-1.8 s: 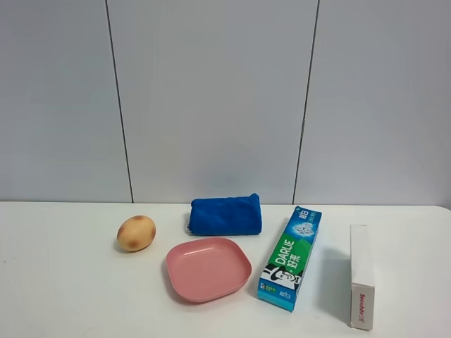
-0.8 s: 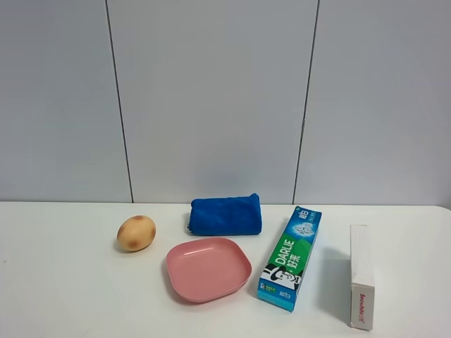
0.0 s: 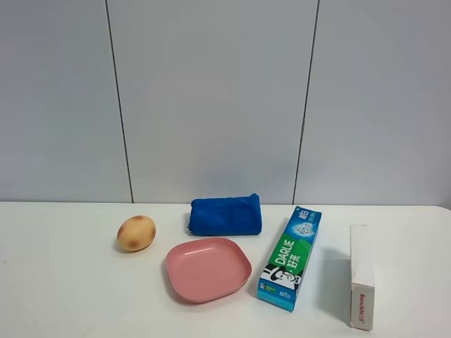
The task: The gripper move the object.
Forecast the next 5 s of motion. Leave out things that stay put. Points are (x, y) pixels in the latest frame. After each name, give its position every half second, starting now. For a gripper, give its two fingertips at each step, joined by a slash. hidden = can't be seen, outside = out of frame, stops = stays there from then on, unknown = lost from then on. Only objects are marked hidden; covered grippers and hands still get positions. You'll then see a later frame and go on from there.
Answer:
blue and green Darlie toothpaste box: (290, 258) (290, 258) (290, 258) (290, 258) (290, 258) (290, 258) (290, 258) (290, 258) (292, 252) (266, 192) (222, 98)
black two-finger gripper: outside outside (228, 40)/(279, 73) (242, 114)/(302, 137) (264, 182)/(330, 197) (278, 217)/(342, 231) (268, 236)/(326, 251) (269, 246)/(319, 258) (273, 243)/(313, 251) (249, 188)/(280, 189) (204, 101)/(231, 92)

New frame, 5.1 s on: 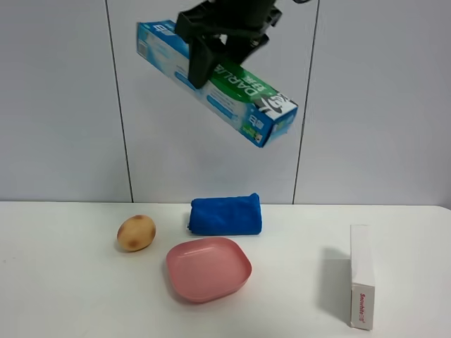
blue and green Darlie toothpaste box: (215, 83) (133, 135) (93, 161) (83, 181) (95, 144) (106, 128) (122, 154) (137, 174) (138, 172) (134, 179) (135, 187)
black two-finger gripper: (197, 87)/(223, 76) (123, 145)/(141, 136) (75, 166)/(106, 158) (62, 162)/(104, 169) (81, 155)/(110, 143) (100, 148)/(114, 132) (118, 174)/(128, 158) (134, 195)/(140, 177) (135, 194)/(142, 176) (130, 200)/(138, 182) (129, 203)/(139, 183)

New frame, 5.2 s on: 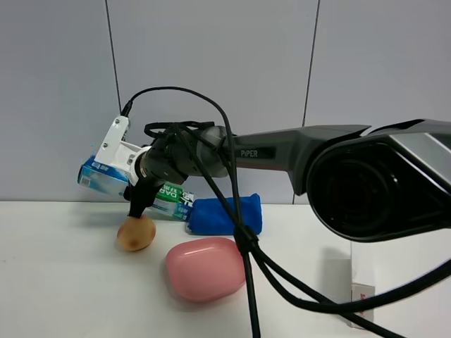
blue and green Darlie toothpaste box: (135, 189) (133, 207) stops
black two-finger gripper: (129, 205)/(140, 182) (130, 178)/(141, 157) (154, 68)/(179, 35) (212, 70)/(258, 45) (286, 96)/(342, 76) (390, 171)/(433, 144) outside outside outside outside outside

